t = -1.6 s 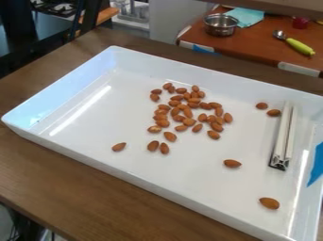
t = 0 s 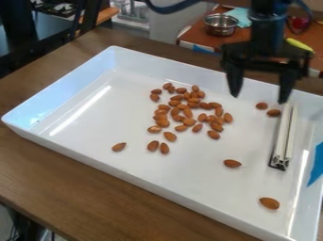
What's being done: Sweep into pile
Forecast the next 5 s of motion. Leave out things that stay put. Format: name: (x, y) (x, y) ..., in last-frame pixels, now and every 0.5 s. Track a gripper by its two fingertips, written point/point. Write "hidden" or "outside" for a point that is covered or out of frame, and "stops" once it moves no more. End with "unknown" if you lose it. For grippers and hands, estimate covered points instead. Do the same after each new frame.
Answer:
silver metal bar: (284, 136) (284, 136) (284, 136) (284, 136) (279, 134) (242, 123) (211, 114) (182, 106) (152, 98) (129, 86) (156, 70)
brown almonds: (190, 116) (190, 116) (190, 116) (190, 116) (190, 116) (185, 115) (177, 113) (158, 109) (135, 103) (117, 96) (115, 96)
black robot gripper: (235, 97)/(282, 103) (248, 114)/(295, 122) (259, 128)/(302, 138) (265, 139)/(298, 147) (266, 141)/(290, 147) (231, 130)/(253, 135) (200, 121)/(221, 126) (171, 113)/(192, 117) (141, 104)/(160, 108) (119, 91)/(138, 95) (146, 75)/(167, 79)

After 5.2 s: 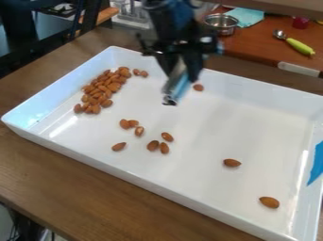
silver metal bar: (180, 74) (221, 120) (255, 157) (281, 178) (292, 187) (273, 183) (220, 165) (176, 150) (215, 148) (221, 162) (192, 163)
black robot gripper: (171, 78)/(193, 83) (209, 125)/(235, 131) (241, 164)/(269, 171) (265, 184)/(295, 192) (276, 192)/(306, 200) (258, 188)/(287, 196) (207, 169)/(233, 177) (163, 156)/(187, 163) (203, 152)/(229, 160) (208, 166)/(233, 176) (181, 166)/(204, 176)

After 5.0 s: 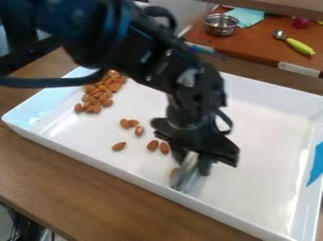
silver metal bar: (192, 163) (174, 143) (136, 119) (114, 105) (116, 95) (153, 94) (190, 92) (205, 96) (205, 95) (176, 87) (146, 78)
brown almonds: (113, 95) (116, 93) (117, 88) (110, 85) (106, 83) (105, 84) (105, 84) (107, 83) stops
white plastic tray: (177, 135) (180, 131) (183, 127) (183, 127) (183, 127) (183, 127) (183, 127) (185, 126) (187, 124) stops
black robot gripper: (181, 166)/(204, 176) (163, 147)/(184, 155) (126, 121)/(146, 128) (103, 107)/(120, 115) (104, 99)/(121, 107) (142, 97)/(159, 105) (180, 96)/(198, 103) (195, 101)/(213, 107) (195, 100)/(213, 106) (166, 91)/(183, 97) (137, 82)/(153, 88)

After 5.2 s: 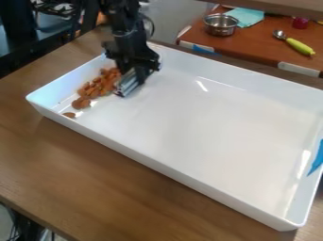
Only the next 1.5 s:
silver metal bar: (135, 75) (136, 61) (183, 82) (234, 121)
black robot gripper: (125, 78)/(141, 84) (125, 62)/(144, 68) (171, 84)/(193, 91) (221, 124)/(245, 130)

